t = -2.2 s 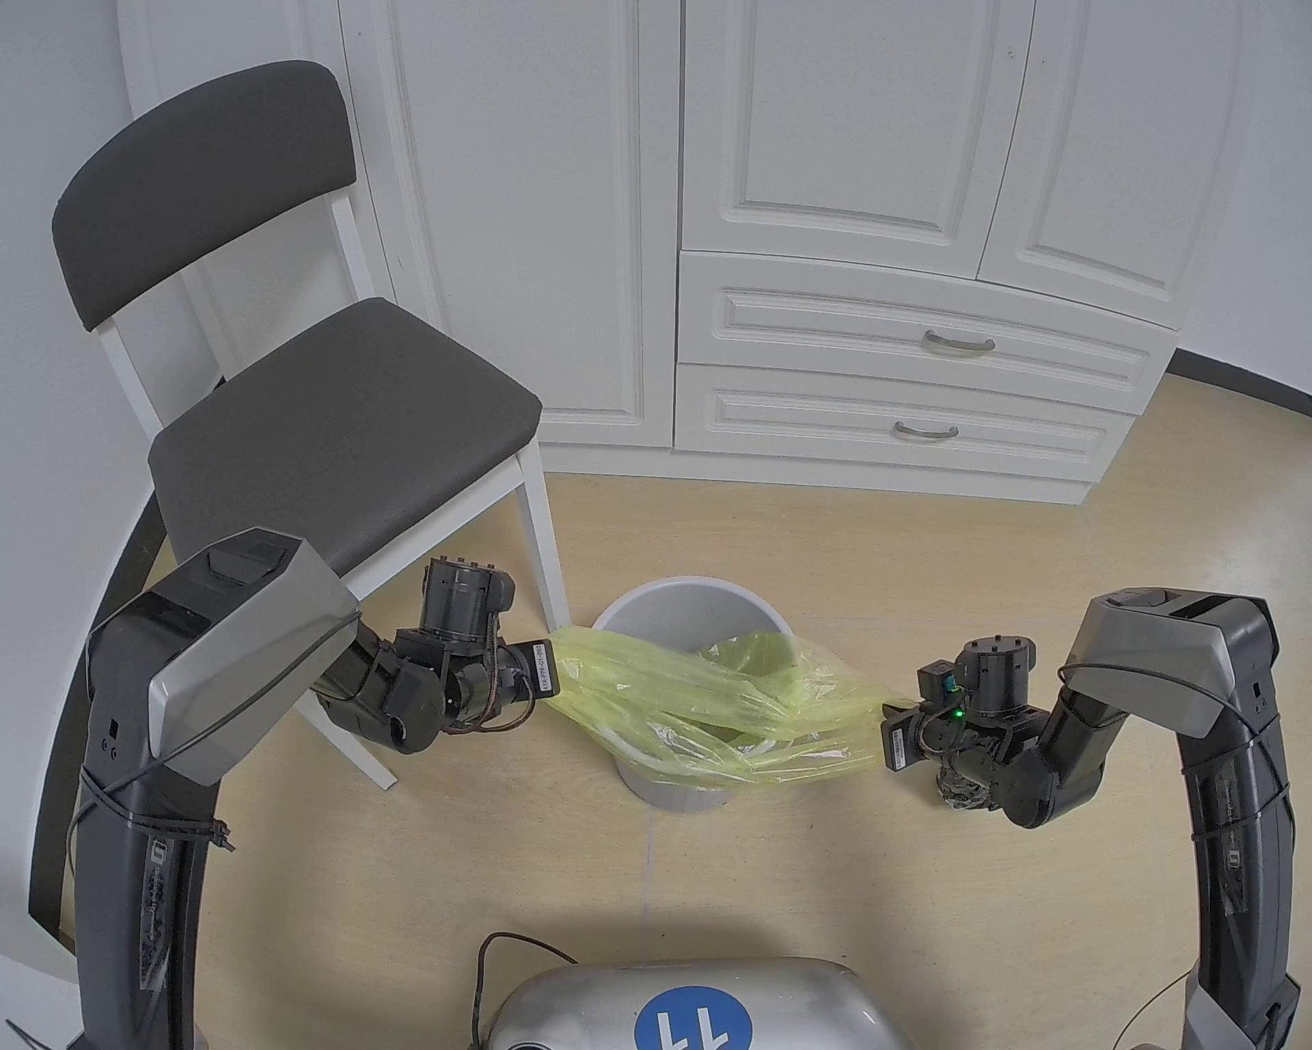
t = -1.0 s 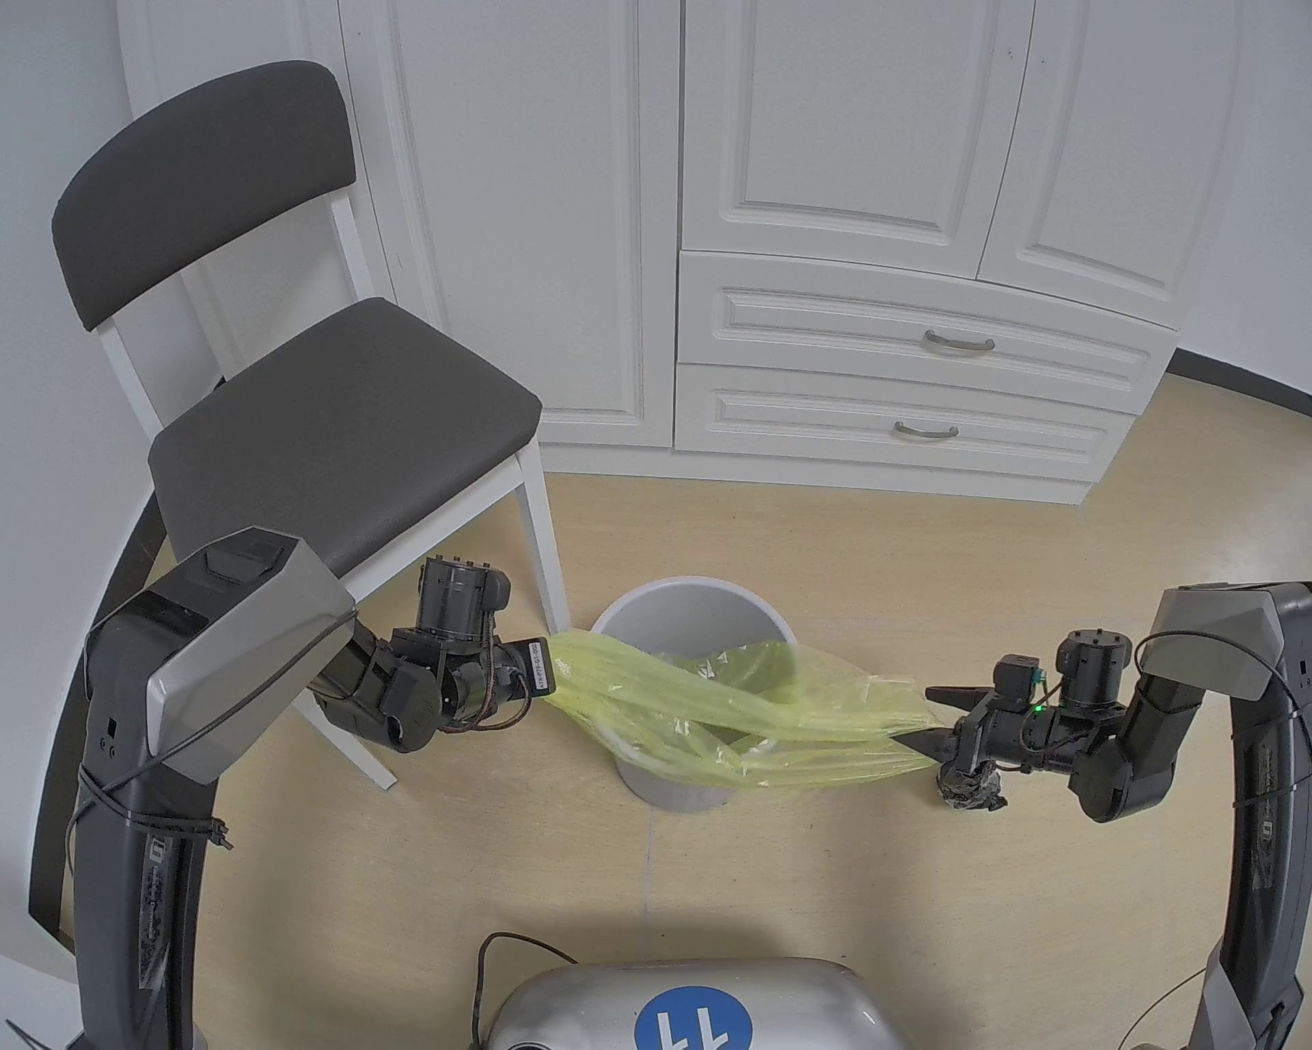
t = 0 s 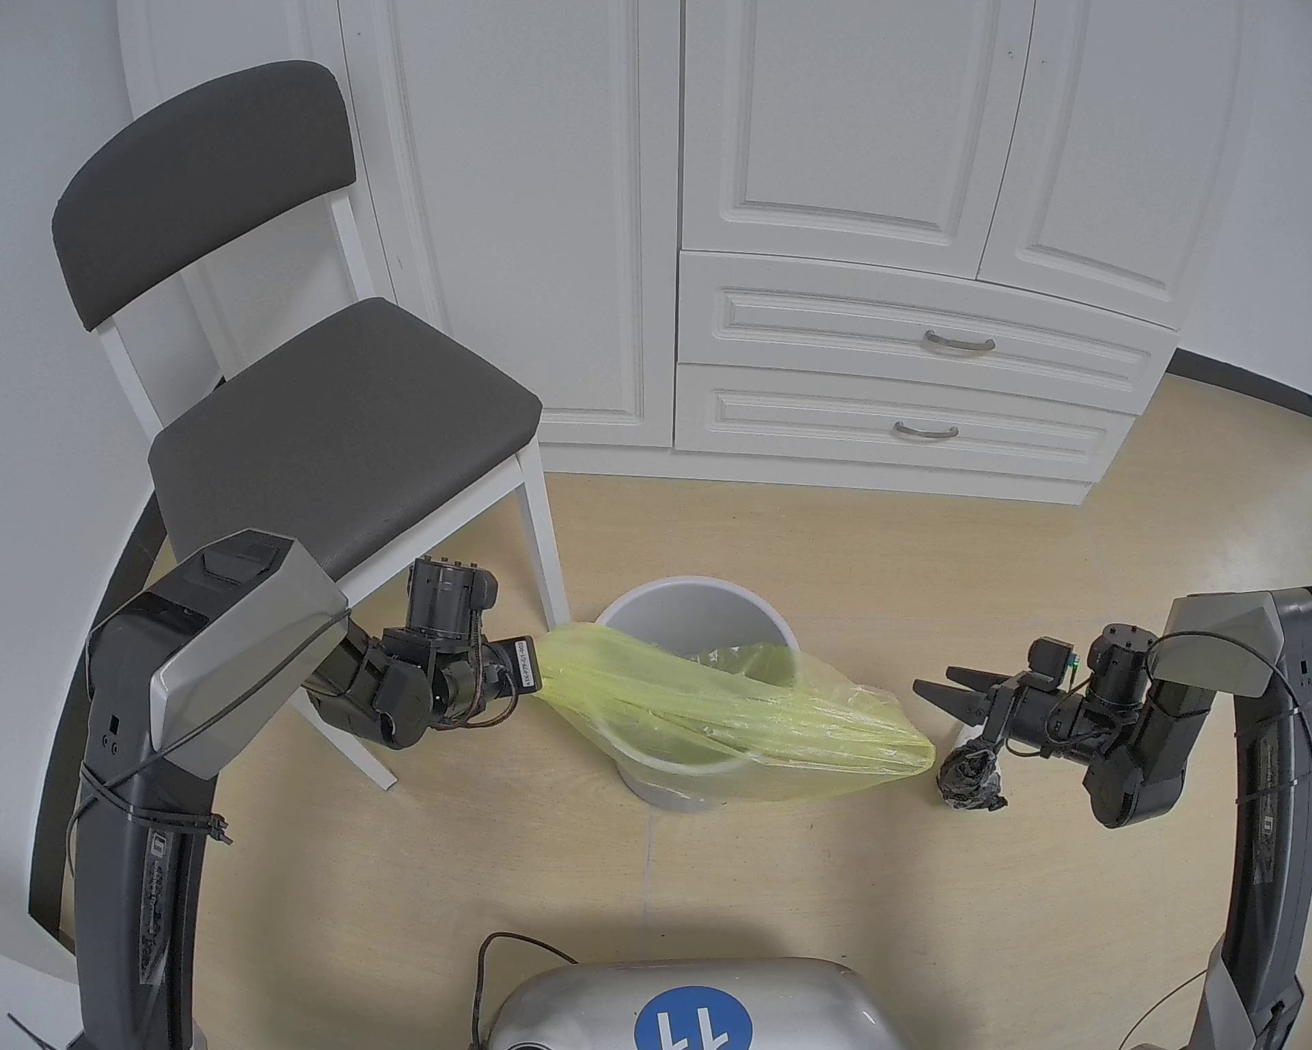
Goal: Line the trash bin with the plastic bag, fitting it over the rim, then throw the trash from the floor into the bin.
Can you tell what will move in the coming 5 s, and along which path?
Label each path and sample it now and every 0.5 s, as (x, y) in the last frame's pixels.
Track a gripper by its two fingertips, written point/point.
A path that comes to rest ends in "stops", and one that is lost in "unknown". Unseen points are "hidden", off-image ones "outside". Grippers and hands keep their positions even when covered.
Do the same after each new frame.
yellow plastic bag: (728, 716) (731, 723) (725, 725) (719, 725) (712, 724) (710, 724) (709, 724) (711, 708) (713, 661) (712, 652) (709, 650)
robot's left gripper: (510, 661)/(515, 660) (533, 666)/(538, 665) (534, 670)/(539, 670) (533, 674)/(539, 674) (482, 675)/(574, 687) (488, 665)/(585, 688) (491, 649)/(591, 672) (496, 647)/(596, 673) (498, 639)/(602, 666) (500, 633)/(607, 661) (512, 637)/(619, 668)
robot's right gripper: (917, 687)/(949, 673) (842, 654)/(898, 631) (808, 655)/(888, 605) (760, 747)/(839, 684) (748, 760)/(828, 696) (758, 747)/(836, 686) (767, 723)/(833, 678) (801, 645)/(805, 643) (767, 532)/(772, 531) (740, 523)/(744, 523) (655, 520)/(673, 517)

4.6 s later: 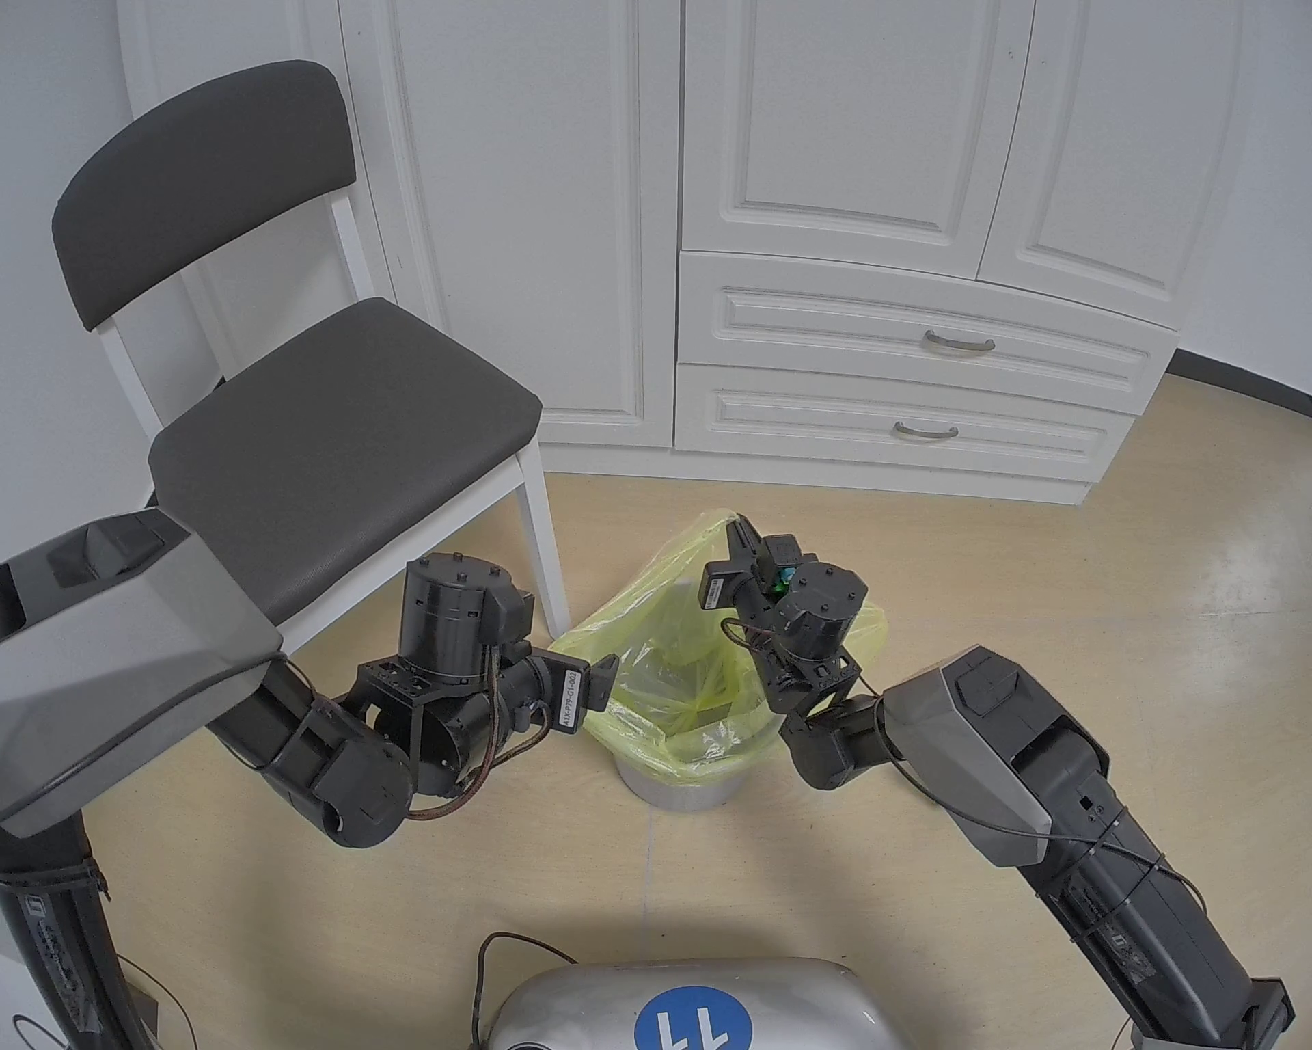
yellow plastic bag: (711, 652) (709, 649) (706, 647) (706, 645) (706, 645) (707, 644) (702, 641) (694, 638) (690, 647) (686, 663) (688, 667)
robot's left gripper: (502, 631)/(609, 659) (512, 639)/(619, 669) (513, 644)/(620, 675) (513, 659)/(616, 685) (526, 644)/(624, 653) (495, 631)/(588, 628) (469, 611)/(557, 600) (454, 600)/(539, 585) (453, 606)/(536, 591) (454, 614)/(534, 597) (446, 656)/(526, 645)
robot's right gripper: (732, 519)/(737, 519) (631, 515)/(688, 508) (634, 539)/(728, 521) (755, 598)/(845, 573) (813, 585)/(898, 564) (799, 614)/(880, 595) (811, 598)/(889, 586) (802, 565)/(878, 566) (798, 577)/(872, 578) (805, 582)/(876, 591) (814, 601)/(884, 610)

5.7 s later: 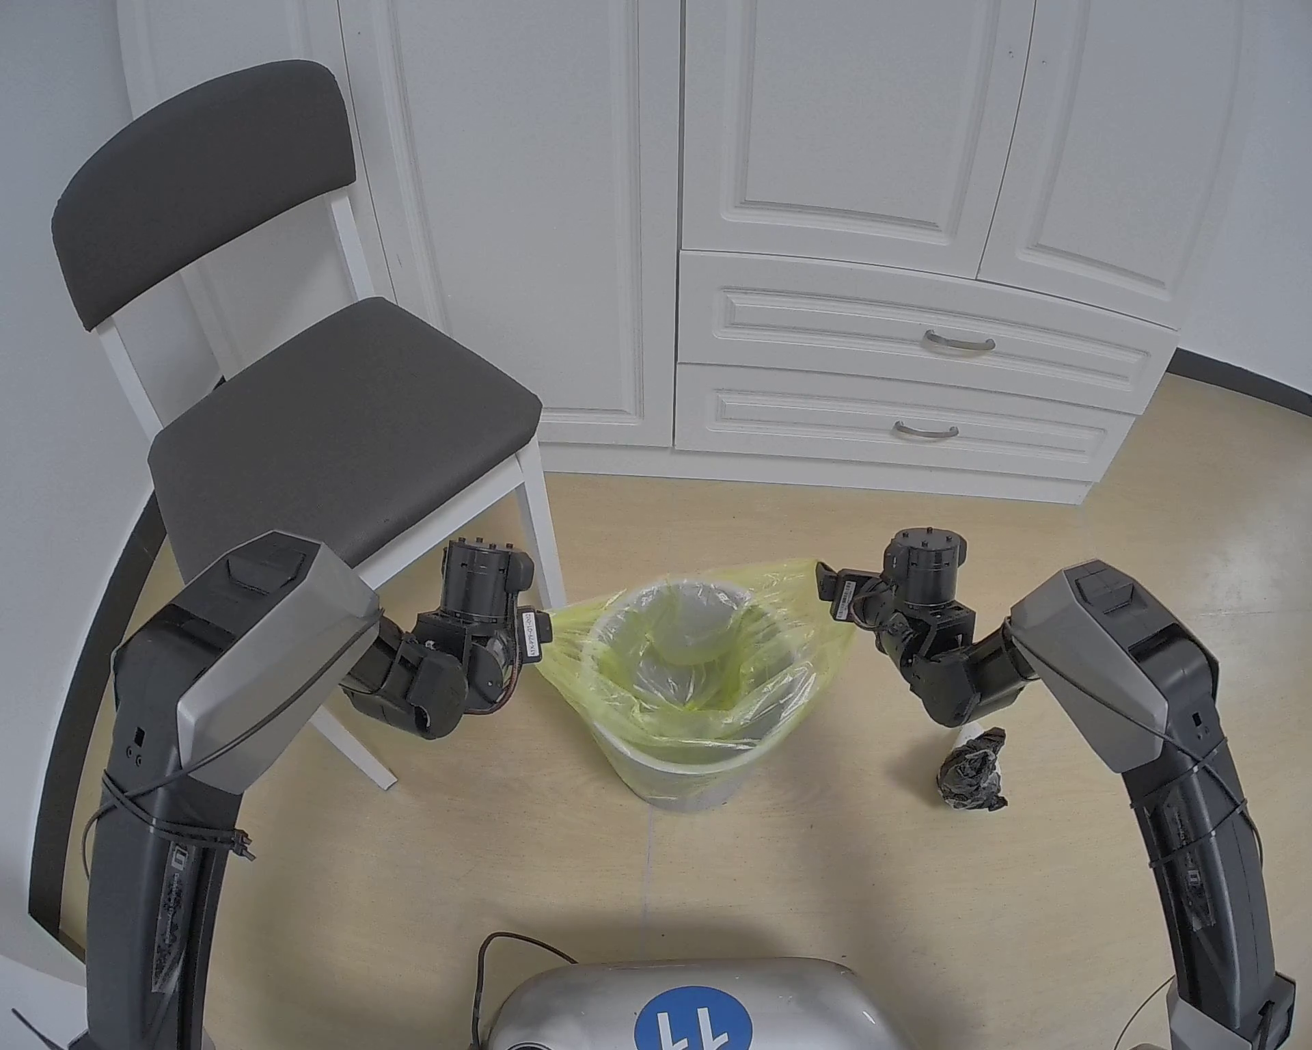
yellow plastic bag: (695, 669) (695, 681) (691, 683) (691, 692) (693, 696) (697, 698) (696, 703) (691, 710) stops
robot's left gripper: (444, 625)/(532, 615) (453, 625)/(546, 623) (454, 633)/(548, 636) (454, 634)/(548, 637) (468, 630)/(560, 628) (491, 635)/(579, 625) (473, 652)/(559, 645) (462, 676)/(547, 670) (462, 699)/(545, 693) (456, 689)/(542, 682) (449, 663)/(540, 659)
robot's right gripper: (824, 566)/(900, 576) (817, 586)/(898, 586) (816, 653)/(897, 642) (812, 730)/(889, 703) (801, 780)/(875, 742) (775, 816)/(849, 767) (777, 806)/(851, 751) (768, 765)/(845, 712) (759, 752)/(839, 706) (694, 661)/(783, 646) (688, 691)/(776, 669)

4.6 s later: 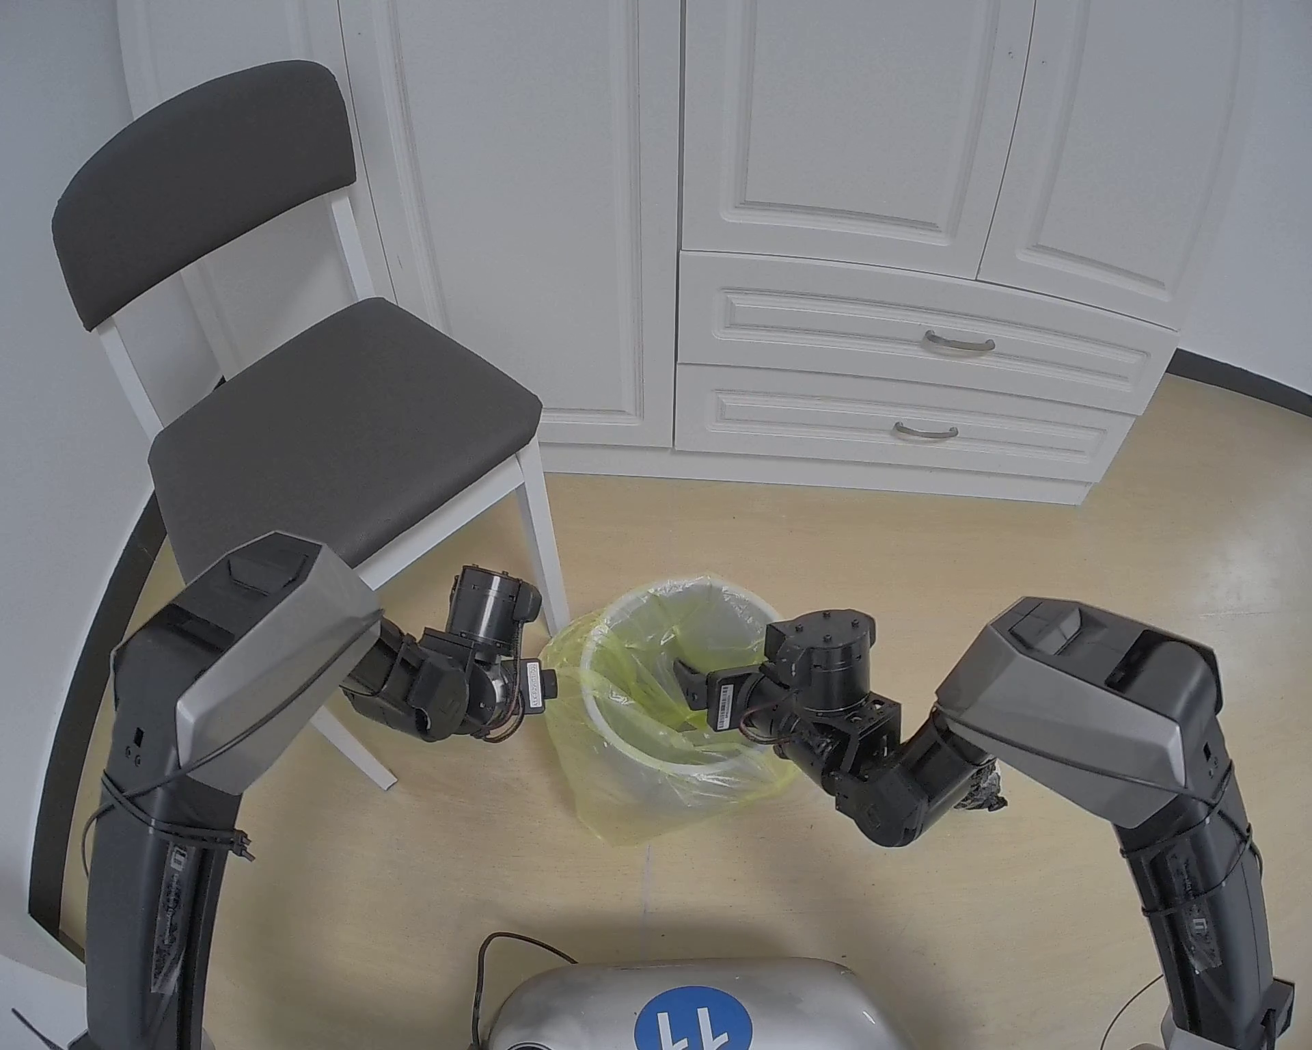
robot's left gripper: (455, 685)/(543, 680) (450, 658)/(543, 654) (453, 646)/(547, 641) (456, 647)/(550, 643) (466, 656)/(561, 654) (540, 702)/(638, 707) (562, 722)/(656, 717) (545, 738)/(636, 733) (517, 714)/(612, 709) (502, 729)/(600, 736) (516, 724)/(614, 729)
robot's right gripper: (681, 663)/(770, 650) (693, 695)/(782, 671) (689, 732)/(776, 702) (662, 775)/(749, 737) (664, 781)/(752, 742) (703, 720)/(795, 683) (718, 688)/(812, 654) (722, 679)/(816, 647) (726, 675)/(821, 643) stops

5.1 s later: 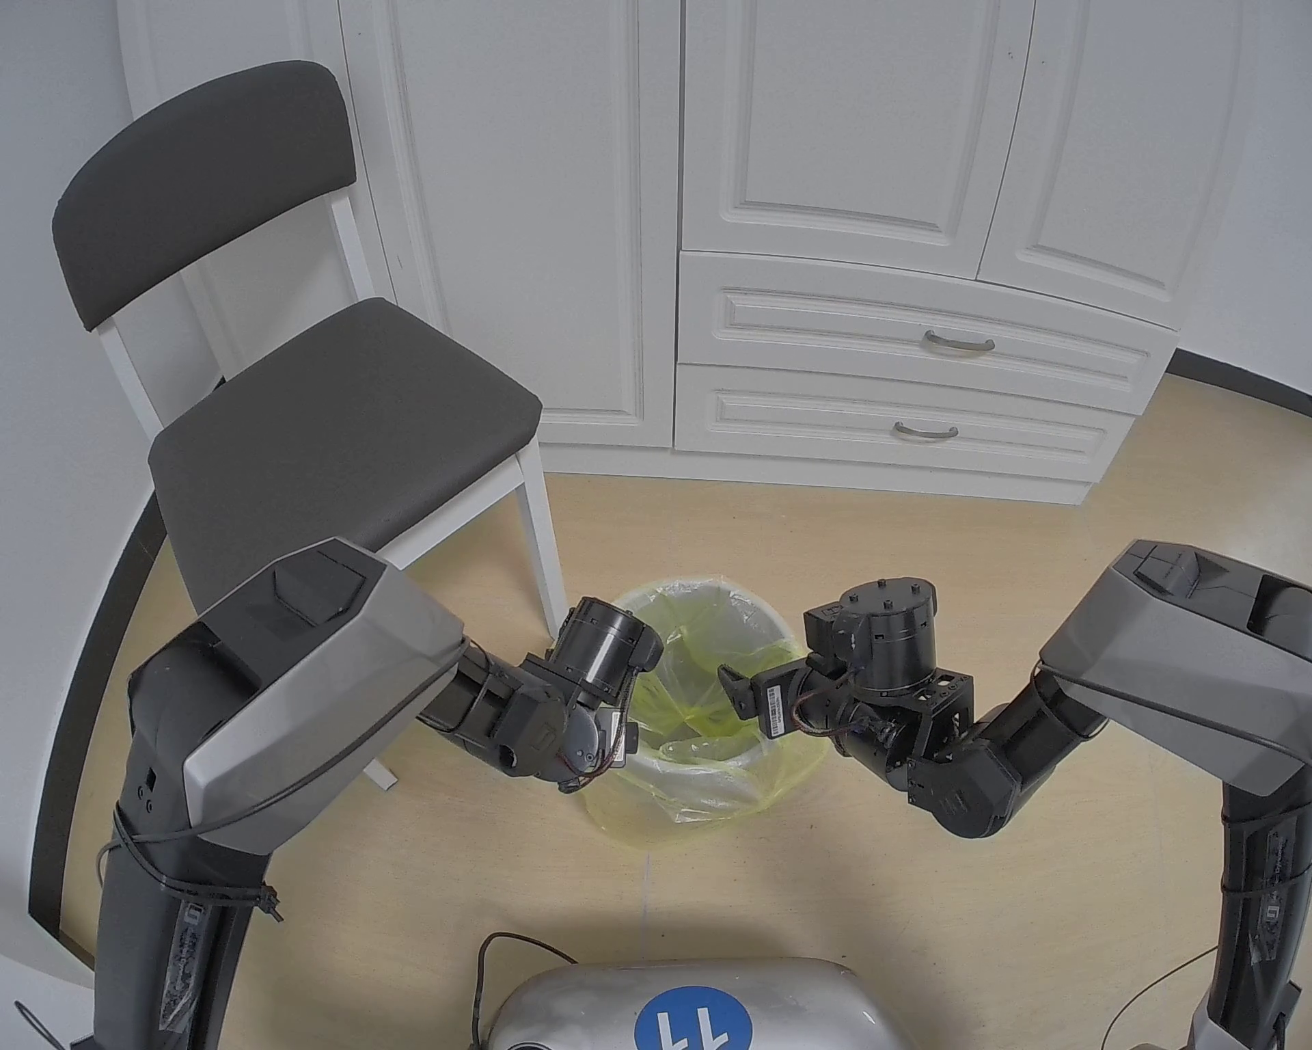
robot's left gripper: (516, 728)/(613, 734) (509, 737)/(606, 746) (503, 747)/(596, 753) (487, 736)/(575, 734) (479, 722)/(563, 710) (461, 715)/(545, 704) (477, 657)/(559, 654) (481, 688)/(558, 695) (491, 695)/(567, 701) (508, 690)/(584, 695) (526, 688)/(601, 694)
robot's right gripper: (728, 669)/(823, 637) (727, 671)/(822, 639) (727, 673)/(822, 640) (727, 672)/(822, 641) (741, 663)/(834, 634) (800, 628)/(884, 611) (822, 634)/(899, 625) (814, 649)/(886, 652) (794, 673)/(864, 677) (787, 693)/(855, 701) (786, 699)/(853, 707)

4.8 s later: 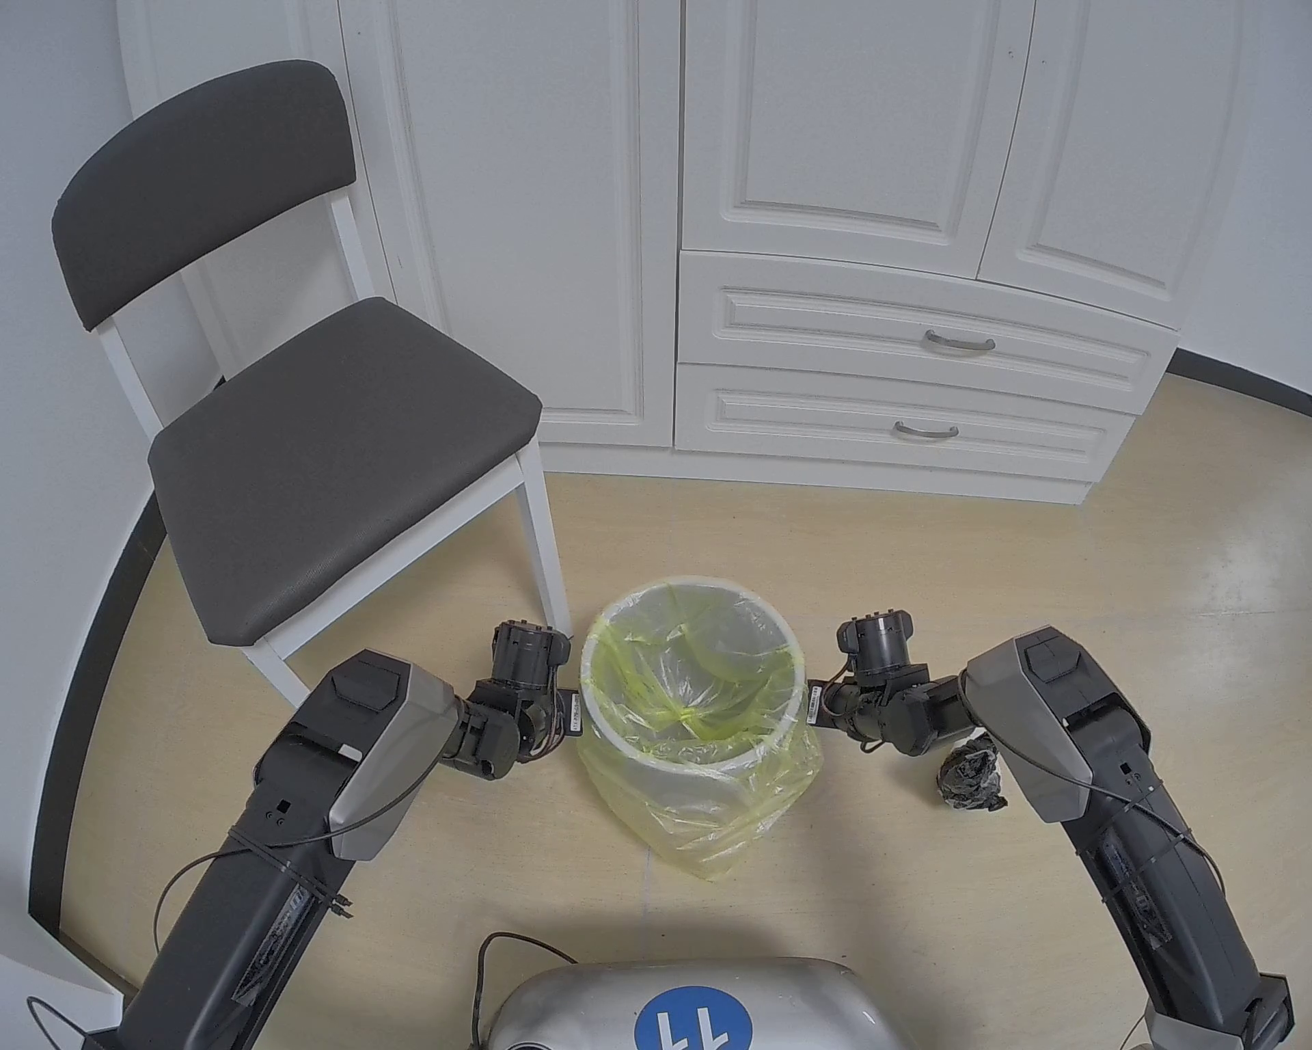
robot's left gripper: (514, 691)/(589, 698) (522, 690)/(598, 697) (479, 686)/(555, 690) (443, 678)/(523, 689) (459, 671)/(547, 695) (474, 677)/(571, 707) (473, 688)/(576, 719) (451, 708)/(556, 738) (407, 678)/(518, 704) (338, 639)/(453, 664) (272, 675)/(388, 711)
robot's right gripper: (786, 698)/(855, 706) (784, 700)/(852, 708) (790, 694)/(858, 703) (804, 669)/(872, 683) (808, 665)/(875, 680) (826, 655)/(895, 662) (880, 654)/(952, 643) (921, 686)/(996, 656) (967, 658)/(1047, 615) (1041, 625)/(1127, 563) (1050, 684)/(1131, 622)

